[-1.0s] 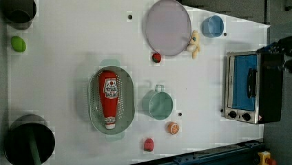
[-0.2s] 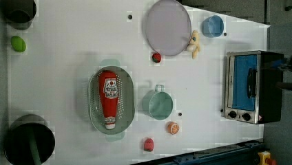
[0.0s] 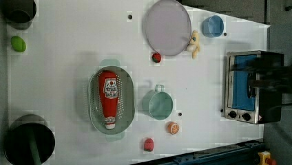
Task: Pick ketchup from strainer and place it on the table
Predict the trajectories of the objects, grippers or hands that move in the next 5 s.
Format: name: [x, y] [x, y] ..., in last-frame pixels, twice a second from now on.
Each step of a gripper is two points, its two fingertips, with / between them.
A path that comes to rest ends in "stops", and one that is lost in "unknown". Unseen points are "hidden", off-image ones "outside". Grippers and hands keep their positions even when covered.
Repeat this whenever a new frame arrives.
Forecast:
red ketchup bottle: [109, 97] [109, 97] [109, 97] [109, 97] [109, 97] [115, 96] [123, 94] [155, 81] [193, 64] [227, 52] [221, 64]
black two-finger gripper: [231, 68]/[249, 83] [141, 108]/[159, 110] [112, 111]/[130, 113] [103, 106]/[121, 107] [100, 102]/[117, 103] [104, 100]/[122, 101] [111, 98]/[129, 100] [143, 83]/[160, 86] [182, 65]/[198, 68] [216, 52]/[232, 56] [211, 64]/[226, 67]

